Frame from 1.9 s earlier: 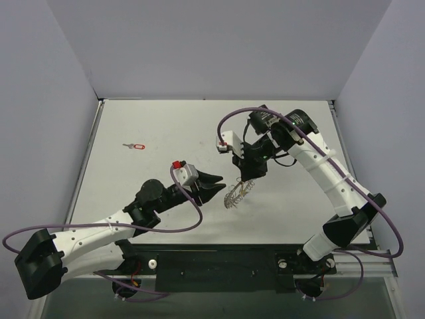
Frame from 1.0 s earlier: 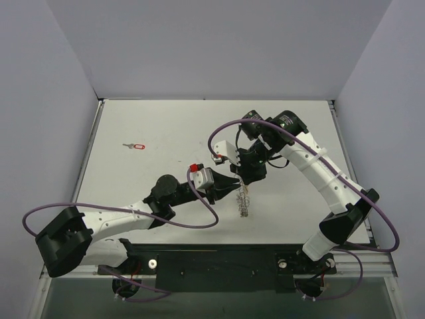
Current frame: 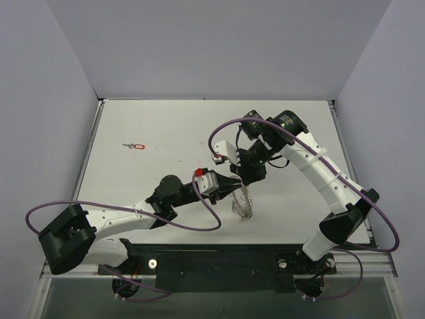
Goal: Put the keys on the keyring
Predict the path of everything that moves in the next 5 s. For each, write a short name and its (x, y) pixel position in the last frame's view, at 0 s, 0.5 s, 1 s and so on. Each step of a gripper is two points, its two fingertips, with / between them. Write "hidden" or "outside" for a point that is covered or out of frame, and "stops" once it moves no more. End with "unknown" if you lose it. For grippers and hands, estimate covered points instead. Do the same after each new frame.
large metal keyring with yellow-tagged keys: (242, 197) (241, 197) (238, 195) (230, 189) (228, 180) (230, 179) (230, 178) (226, 179) (223, 182) (223, 186) (226, 192)
robot's left gripper: (241, 181)/(242, 185) (243, 183)/(243, 183) (238, 183)/(238, 183) (232, 171)/(232, 171) (229, 167)/(229, 167) (224, 163)/(224, 163) (226, 161)/(226, 161) (225, 161)/(225, 161) (223, 164)/(223, 164) (225, 178)/(225, 178) (228, 180)/(228, 180)
robot's right gripper: (244, 185)/(244, 183) (245, 185)/(244, 183) (251, 182)/(251, 174) (247, 185)/(247, 178) (245, 183)/(245, 176) (247, 183)/(247, 174) (243, 179)/(244, 167) (235, 172)/(239, 163) (231, 163)/(236, 158) (230, 157)/(239, 156) (225, 174)/(235, 172)

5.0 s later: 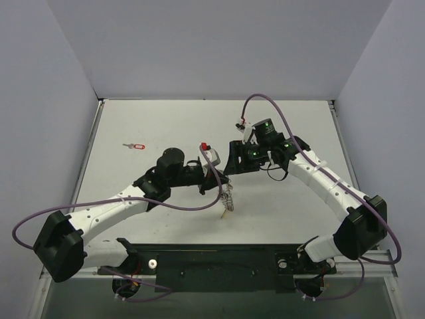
large metal keyring with yellow-tagged keys: (226, 192) (229, 195) (231, 198) (231, 200) (231, 201) (233, 200) (250, 183) (290, 160) (326, 148) (303, 154) (303, 166)
robot's left gripper: (228, 180)/(228, 180) (230, 184)/(230, 184) (232, 187)/(232, 187) (232, 191)/(232, 191) (236, 189)/(236, 189) (238, 189)/(238, 189) (232, 171)/(239, 186) (201, 162)/(212, 176) (185, 172)/(197, 187) (184, 172)/(196, 187) (182, 170)/(194, 185)
robot's right gripper: (225, 173)/(235, 172) (224, 178)/(235, 176) (218, 179)/(229, 176) (225, 189)/(234, 184) (228, 190)/(233, 187) (230, 188)/(233, 187) (247, 171)/(250, 170) (299, 143)/(302, 143) (329, 138)/(332, 137) (303, 146)/(307, 143) (292, 156)/(301, 150)

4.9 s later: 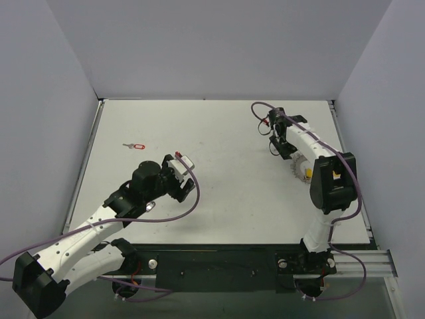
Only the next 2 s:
robot's left gripper: (182, 171)/(194, 185) (165, 159)/(182, 166) (144, 145)/(162, 144) (137, 149)/(157, 149) (135, 153)/(156, 155)
robot's right gripper: (293, 157)/(302, 151) (292, 142)/(307, 137) (308, 147)/(331, 149) (316, 145)/(341, 152) (316, 145)/(340, 154)

